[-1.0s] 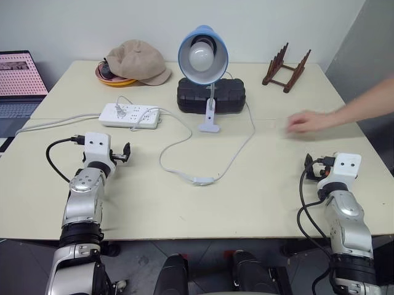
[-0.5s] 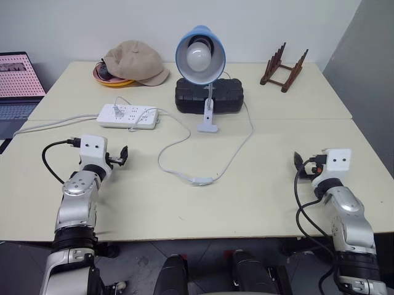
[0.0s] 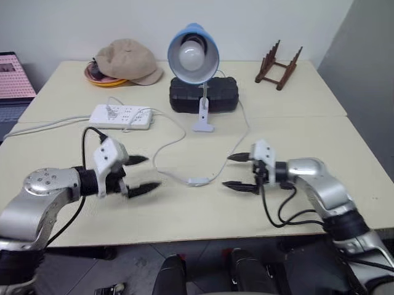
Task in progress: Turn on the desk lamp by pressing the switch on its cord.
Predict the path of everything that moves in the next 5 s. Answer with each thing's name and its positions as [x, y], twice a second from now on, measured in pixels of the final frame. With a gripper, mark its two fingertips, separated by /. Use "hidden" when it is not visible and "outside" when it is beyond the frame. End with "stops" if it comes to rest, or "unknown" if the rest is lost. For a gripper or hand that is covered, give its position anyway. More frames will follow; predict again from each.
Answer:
white inline cord switch: [198, 181] [198, 181] [207, 168] [217, 154] [221, 153] [222, 160] [222, 163] [222, 166] stops
left gripper: [161, 183]/[149, 159] [169, 200]/[161, 171] [180, 195]/[172, 169] [192, 190]/[182, 166] [211, 180]/[202, 163] [225, 175]/[217, 159] [224, 172]/[218, 161] [224, 169]/[219, 163] [222, 166]/[219, 162] [203, 165]/[197, 154] [184, 165]/[175, 145]
right gripper: [222, 183]/[227, 158] [203, 195]/[204, 169] [211, 181]/[213, 164] [220, 166]/[222, 158] [224, 165]/[226, 159] [226, 173]/[228, 167] [225, 176]/[227, 169] [224, 179]/[226, 172] [223, 179]/[226, 173] [230, 178]/[234, 165] [237, 177]/[242, 157]

